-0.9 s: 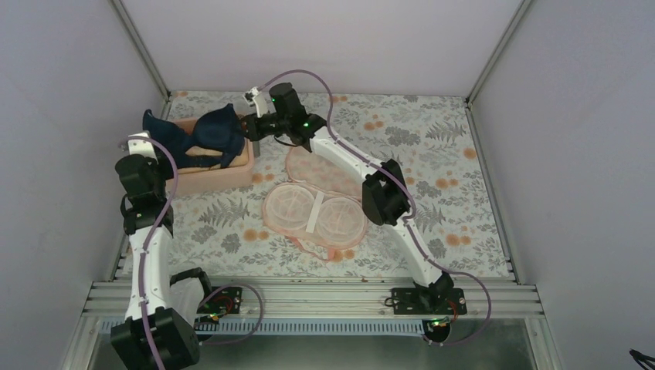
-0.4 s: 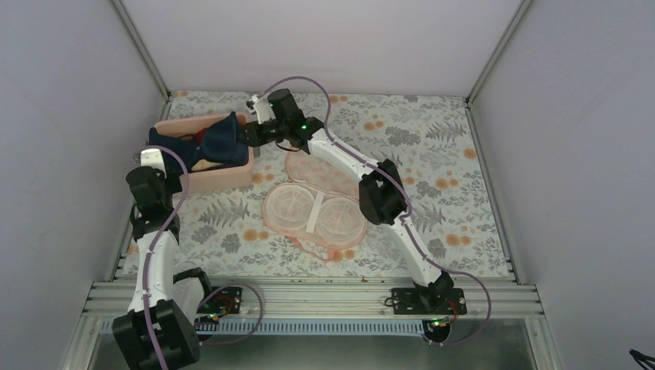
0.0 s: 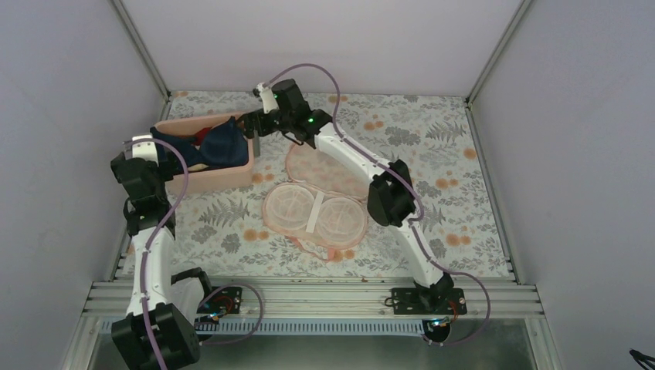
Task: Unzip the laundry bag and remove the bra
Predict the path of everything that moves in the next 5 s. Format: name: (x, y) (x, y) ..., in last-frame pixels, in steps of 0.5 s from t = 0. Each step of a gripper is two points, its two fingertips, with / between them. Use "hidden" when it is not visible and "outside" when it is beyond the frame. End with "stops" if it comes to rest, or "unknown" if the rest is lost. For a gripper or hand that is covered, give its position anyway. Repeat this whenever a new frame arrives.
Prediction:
peach patterned mesh laundry bag: (321, 196) (321, 196) (321, 196) (319, 199) (313, 203) (304, 212) (301, 224) stops
robot's left gripper: (123, 153)/(163, 147) (124, 133)/(167, 131) (239, 169)/(263, 174) (250, 223)/(273, 219) (263, 223)/(264, 223) (263, 217)/(264, 217) (260, 216)/(261, 216) (233, 212)/(256, 199) (192, 204)/(212, 181) (158, 159)/(196, 157) (176, 168)/(211, 170)
robot's right gripper: (236, 124)/(259, 116) (330, 109)/(357, 108) (368, 157)/(388, 159) (358, 162)/(369, 162) (360, 163)/(361, 163) (315, 202)/(315, 202) (319, 262)/(319, 261) (307, 258)/(325, 240) (337, 176)/(362, 168) (402, 150)/(432, 153) (410, 158)/(438, 163)

